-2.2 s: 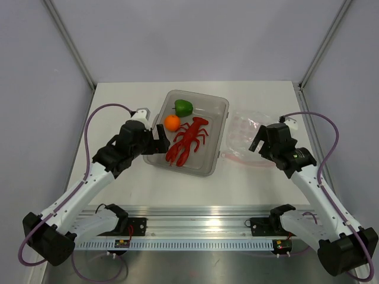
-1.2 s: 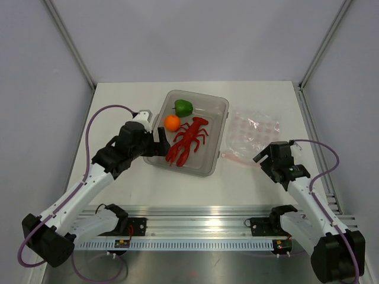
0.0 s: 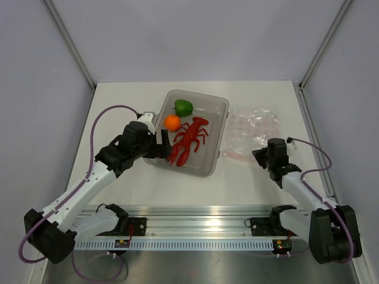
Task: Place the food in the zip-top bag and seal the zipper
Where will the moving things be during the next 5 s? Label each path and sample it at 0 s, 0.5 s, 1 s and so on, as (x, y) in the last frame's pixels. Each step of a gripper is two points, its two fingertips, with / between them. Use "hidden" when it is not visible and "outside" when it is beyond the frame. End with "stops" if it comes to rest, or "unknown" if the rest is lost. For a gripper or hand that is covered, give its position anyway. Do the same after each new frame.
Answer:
clear zip-top bag with pink dots: (252, 135) (255, 130) (251, 134) (248, 136) (249, 136) (249, 136) (250, 136) (255, 139) (260, 142) (261, 144) (259, 146)
robot's left gripper: (152, 147)/(172, 149) (195, 133)/(214, 144) (226, 131)/(243, 144) (237, 141)/(251, 151) (246, 142)/(246, 142) (244, 134)/(244, 134) (246, 134)/(246, 134) (247, 118)/(247, 118) (243, 144)/(243, 144) (224, 141)/(234, 145) (192, 116)/(207, 119)
robot's right gripper: (254, 152)/(254, 152) (262, 131)/(262, 131) (255, 133)/(255, 133) (250, 133)/(250, 133) (251, 131)/(256, 135) (260, 125)/(272, 132) (261, 138)/(261, 139) (283, 115)/(283, 115) (276, 138)/(276, 138) (262, 141)/(262, 141) (261, 140)/(261, 140)

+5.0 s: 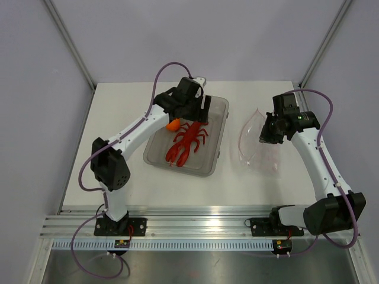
clear zip-top bag with pink dots: (259, 146) (259, 146) (258, 146) (258, 147) (257, 148) (257, 149) (256, 149) (255, 149) (253, 150) (251, 149) (249, 149)
red toy lobster: (188, 140) (188, 140) (188, 140) (190, 134) (194, 118) (200, 106) (209, 102) (222, 101) (233, 108) (239, 111) (242, 118)
robot's left gripper: (192, 116)/(207, 119) (185, 130)/(197, 133) (186, 131)/(197, 133) (188, 130)/(197, 132) (192, 98)/(202, 100) (194, 103)/(203, 105) (202, 91)/(209, 95) (218, 92)/(219, 101) (232, 96)/(230, 105) (240, 98)/(239, 105) (245, 115)/(244, 123)
robot's right gripper: (261, 140)/(261, 140) (261, 140)/(261, 140) (260, 140)/(260, 140) (260, 142)/(260, 142) (260, 143)/(260, 143) (259, 144)/(259, 144) (257, 143)/(257, 143) (255, 143)/(255, 143) (254, 143)/(254, 143) (253, 143)/(253, 143) (248, 144)/(248, 144)

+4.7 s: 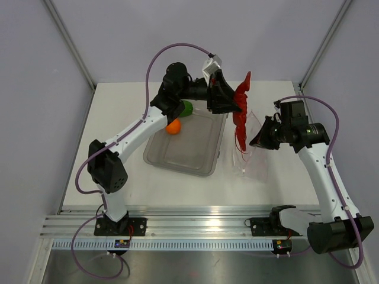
clear zip-top bag with pink dots: (250, 149) (248, 148) (243, 147) (238, 146) (236, 144) (236, 143) (235, 147) (239, 153) (242, 157) (243, 158) (243, 152)
red toy lobster: (241, 112) (243, 121) (243, 130) (239, 136) (239, 136) (240, 136) (232, 145) (236, 152) (239, 157) (240, 158) (241, 153)
robot's left gripper: (242, 100)/(242, 108) (244, 119)/(243, 127) (244, 122)/(245, 131) (239, 131)/(239, 140) (239, 130)/(239, 139) (241, 127)/(242, 136) (233, 121)/(237, 130) (223, 125)/(228, 130) (217, 130)/(224, 133) (219, 140)/(223, 142) (222, 139)/(222, 139)
robot's right gripper: (251, 144)/(251, 144) (247, 144)/(247, 144) (243, 140)/(243, 140) (242, 139)/(242, 139) (242, 137)/(242, 137) (244, 136)/(244, 136) (241, 138)/(241, 138) (240, 137)/(240, 137) (240, 138)/(240, 138) (240, 138)/(240, 138) (244, 134)/(244, 134)

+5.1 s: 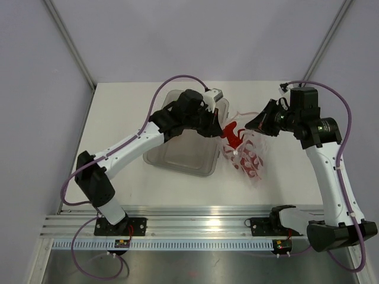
clear zip-top bag with pink dots: (243, 148) (243, 154) (246, 161) (247, 160) (247, 158) stops
red toy lobster: (242, 150) (240, 154) (242, 161) stops
orange fruit: hidden hidden hidden hidden hidden (173, 126) (173, 126) (173, 126) (175, 126) (181, 113) (220, 127)
robot's left gripper: (223, 133)/(223, 133) (225, 132)/(225, 132) (224, 137)/(224, 137) (224, 138)/(224, 138) (231, 139)/(238, 143) (203, 109)/(216, 117) (173, 120)/(191, 127) (166, 120)/(184, 124) (168, 124)/(182, 127) (175, 108)/(191, 110) (222, 119)/(235, 124)
robot's right gripper: (247, 126)/(247, 126) (249, 137)/(249, 137) (249, 139)/(252, 141) (250, 138)/(250, 138) (246, 130)/(246, 130) stops

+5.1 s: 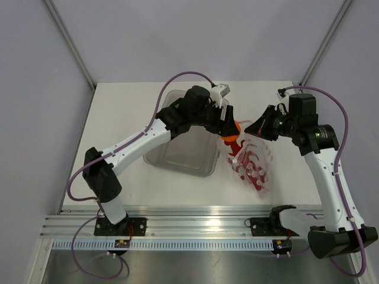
clear zip-top bag with pink dots: (247, 157) (247, 157) (246, 156) (246, 156) (248, 158) (248, 159) (248, 159) (248, 159) (249, 161) (250, 164) (251, 164)
red toy lobster: (245, 159) (244, 159) (243, 159) (243, 158) (244, 160) (245, 162) (245, 162) (245, 162) (246, 164) (249, 167) (250, 167)
orange fruit: (230, 131) (237, 151) (240, 162) (239, 162) (241, 164) (241, 164) (241, 165) (241, 165) (242, 167) stops
robot's left gripper: (226, 127)/(239, 132) (231, 131)/(246, 135) (204, 121)/(216, 125) (182, 115)/(200, 117) (172, 112)/(188, 108) (172, 113)/(185, 104) (178, 113)/(186, 107) (171, 116)/(185, 108) (173, 110)/(186, 98) (175, 111)/(186, 99) (178, 108)/(184, 102)

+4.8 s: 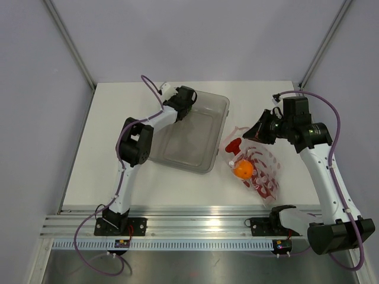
clear zip-top bag with pink dots: (251, 164) (251, 165) (252, 166) (252, 166) (251, 165) (249, 162) (246, 158) (245, 157) (244, 157) (243, 156) (244, 151)
red toy lobster: (249, 167) (250, 168) (250, 169) (250, 169) (249, 168) (247, 166) (244, 164) (243, 162) (242, 161) stops
green bell pepper: hidden hidden (190, 113) (199, 119) (216, 122) (227, 142) (236, 151) (235, 150) (231, 149) (232, 150) (246, 150)
robot's left gripper: (177, 109)/(185, 101) (174, 112)/(180, 107) (186, 114)/(193, 110) (191, 118)/(198, 118) (207, 116)/(212, 117) (220, 139)/(224, 141) (231, 145)/(235, 146) (228, 142)/(235, 146) (209, 141)/(217, 143) (217, 152)/(217, 152) (237, 144)/(237, 144)
robot's right gripper: (244, 136)/(244, 136) (244, 138)/(244, 138) (244, 139)/(244, 139) (242, 139)/(242, 139) (241, 138)/(241, 138) (241, 134)/(241, 134) (239, 134)/(239, 134) (240, 135)/(240, 135) (240, 135)/(240, 135) (240, 135)/(240, 135) (251, 133)/(251, 133)

